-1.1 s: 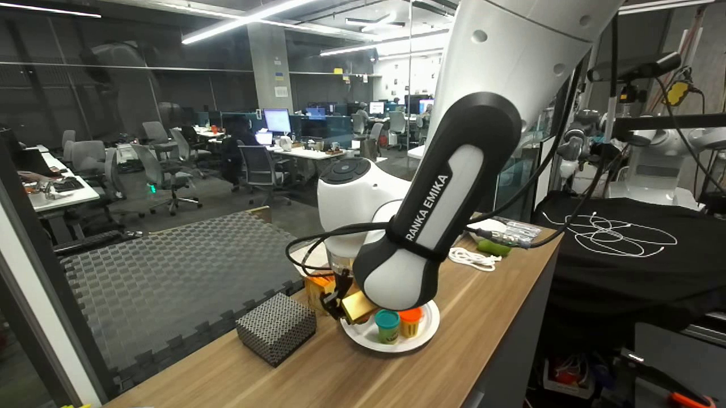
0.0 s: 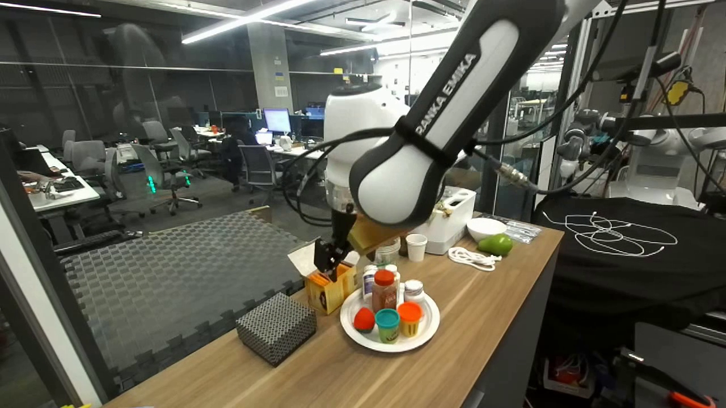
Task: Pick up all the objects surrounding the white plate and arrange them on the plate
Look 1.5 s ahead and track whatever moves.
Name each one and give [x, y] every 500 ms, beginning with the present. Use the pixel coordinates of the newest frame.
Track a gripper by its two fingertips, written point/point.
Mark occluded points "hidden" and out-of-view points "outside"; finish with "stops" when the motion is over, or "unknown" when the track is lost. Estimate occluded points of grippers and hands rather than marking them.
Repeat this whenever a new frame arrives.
gripper: [369, 260]/[334, 279] [412, 259]/[390, 283] [490, 267]/[491, 288] [499, 263]/[503, 283]

